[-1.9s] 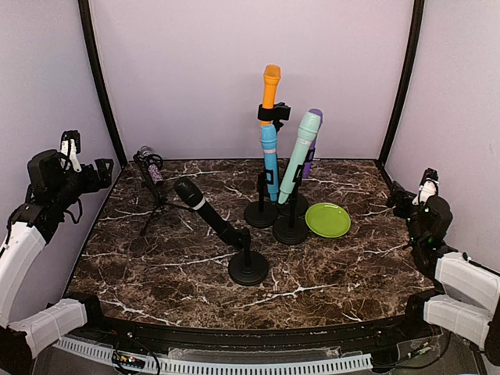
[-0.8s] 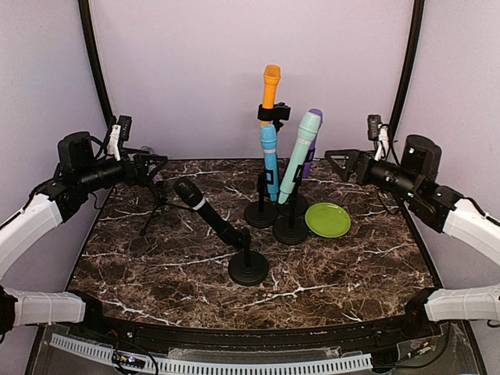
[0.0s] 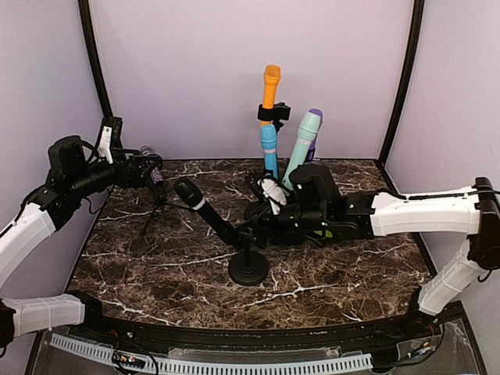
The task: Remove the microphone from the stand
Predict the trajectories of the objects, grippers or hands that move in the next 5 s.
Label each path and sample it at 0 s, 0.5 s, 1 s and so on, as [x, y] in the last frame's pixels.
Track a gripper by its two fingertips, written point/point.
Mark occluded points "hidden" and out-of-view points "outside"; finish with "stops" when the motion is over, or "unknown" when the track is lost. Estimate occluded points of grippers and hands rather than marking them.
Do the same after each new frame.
black microphone: [208, 212] [213, 207] [219, 203] [230, 198] [241, 194] [228, 192] [224, 191] [220, 190] stops
black round-base microphone stand: [247, 256] [250, 256] [254, 256] [259, 253] [263, 249] [251, 248] [245, 248] [241, 248] stops
robot's left gripper: [139, 153]/[159, 160] [142, 155]/[161, 162] [143, 155]/[162, 163] [197, 159]/[209, 166] [224, 181]/[237, 182] [225, 194]/[237, 196] [221, 193]/[230, 193] [219, 191]/[228, 192] [218, 191]/[224, 192] [220, 190]/[226, 193] [221, 189]/[227, 193]
robot's right gripper: [236, 232]/[252, 216] [238, 245]/[247, 233] [246, 239]/[251, 234] [264, 232]/[270, 228] [261, 230]/[267, 227] [246, 229]/[253, 226] [240, 229]/[247, 225] [236, 228]/[243, 225] stops

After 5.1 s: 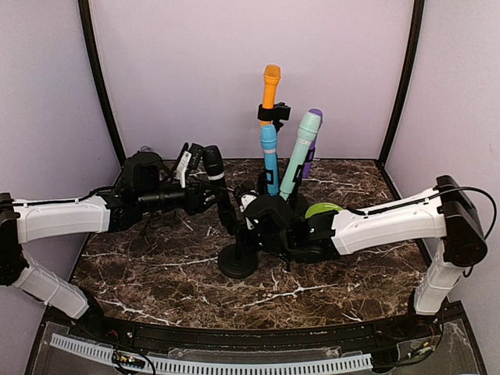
black microphone: [220, 188] [218, 189] [217, 189] [216, 190] [215, 191] [212, 191] [212, 190] [211, 190] [209, 191] stops
black round-base microphone stand: [237, 248] [236, 249] [235, 249] [234, 250] [234, 252] [234, 252] [232, 252] [230, 252] [230, 251] [227, 251] [226, 251]
robot's left gripper: [221, 189]/[227, 193] [218, 190]/[224, 194] [216, 190]/[221, 194] [217, 189]/[222, 194] [217, 191]/[221, 195] [213, 191]/[218, 195] [213, 188]/[218, 192] [213, 189]/[217, 194] [209, 190]/[214, 194] stops
robot's right gripper: [235, 229]/[242, 226] [231, 231]/[238, 227] [228, 232]/[235, 228] [231, 230]/[238, 227] [231, 232]/[238, 229] [227, 235]/[233, 230] [226, 231]/[233, 227] stops

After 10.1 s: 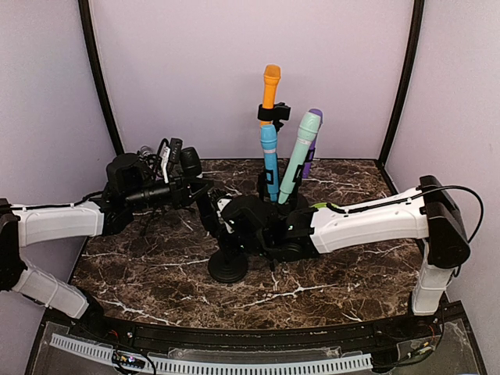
black microphone: [202, 191] [201, 190] [199, 190] [198, 189] [198, 187] [197, 187] [196, 183] [195, 173] [191, 173] [180, 171] [187, 224]
black round-base microphone stand: [226, 252] [224, 253] [222, 254] [220, 254] [220, 255] [220, 255] [220, 255] [220, 256] [234, 253] [259, 243] [262, 240]
robot's left gripper: [208, 180]/[213, 183] [208, 178]/[213, 182] [207, 178]/[211, 183] [206, 178]/[210, 183] [207, 176]/[211, 180] [205, 175]/[209, 180] [205, 171]/[208, 177] [203, 158]/[207, 162] [193, 154]/[199, 157] [186, 156]/[193, 159] [194, 211]/[201, 213]
robot's right gripper: [218, 236]/[225, 232] [216, 239]/[223, 234] [217, 238]/[224, 234] [218, 238]/[225, 234] [215, 242]/[222, 238] [218, 240]/[225, 236] [219, 240]/[226, 236] [215, 245]/[222, 240] [234, 238]/[241, 234] [257, 226]/[264, 223] [260, 222]/[268, 220]

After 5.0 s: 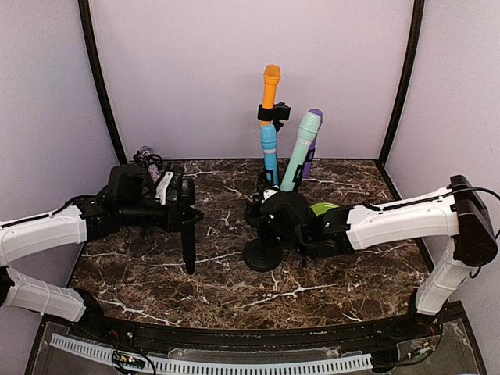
black microphone: [187, 225] [198, 256] [200, 267] [203, 272] [208, 276] stops
glittery microphone with silver head: [152, 166] [152, 166] [152, 166] [152, 166] [152, 166] [152, 166] [152, 166] [152, 166] [153, 165] [153, 165] [158, 154]
black tripod microphone stand: [159, 195] [159, 195] [159, 195] [159, 195] [159, 195] [159, 195] [159, 195] [159, 195] [159, 195] [159, 195] [149, 187]
robot's left gripper: [195, 213]/[202, 216] [207, 247]/[214, 248] [209, 259]/[217, 260] [206, 264]/[218, 266] [206, 263]/[221, 265] [201, 230]/[222, 233] [167, 185]/[190, 184] [125, 166]/[141, 155] [134, 173]/[146, 165] [142, 172]/[145, 170] [144, 167]/[145, 166]
robot's right gripper: [260, 222]/[268, 219] [266, 226]/[291, 217] [275, 223]/[304, 213] [291, 220]/[322, 214] [295, 220]/[325, 214] [301, 217]/[333, 213] [305, 217]/[337, 213] [310, 214]/[342, 211] [313, 213]/[343, 212] stops

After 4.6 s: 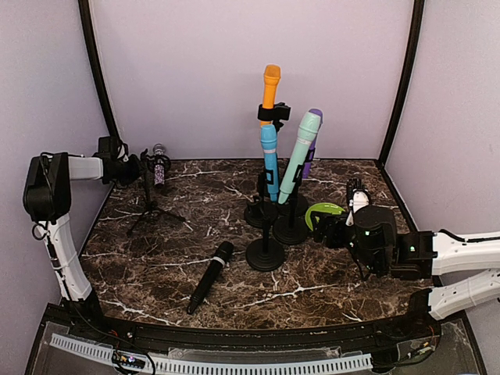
glittery microphone with silver head: [159, 165] [158, 149] [193, 127] [214, 120] [223, 124] [227, 133] [221, 147] [212, 159] [218, 155] [221, 158] [221, 159]
black tripod microphone stand: [152, 193] [148, 184] [164, 174] [171, 173] [173, 180] [176, 189] [179, 202] [181, 211] [194, 209] [200, 213] [201, 214]
robot's left gripper: [144, 171]/[145, 170] [142, 160]/[144, 159] [160, 140]/[161, 139] [169, 139]/[169, 140] [178, 151]/[178, 152] [180, 154]/[180, 156] [179, 177]/[180, 179] [175, 191]/[177, 193] [187, 189]/[188, 190] [195, 191]/[198, 195] [181, 190]/[192, 199]
robot's right gripper: [313, 213]/[342, 214] [316, 209]/[345, 211] [310, 184]/[341, 183] [255, 112]/[289, 111] [227, 92]/[256, 90] [222, 91]/[240, 89] [210, 113]/[224, 108] [195, 130]/[209, 122] [198, 129]/[213, 119] [202, 129]/[217, 118] [199, 140]/[221, 123]

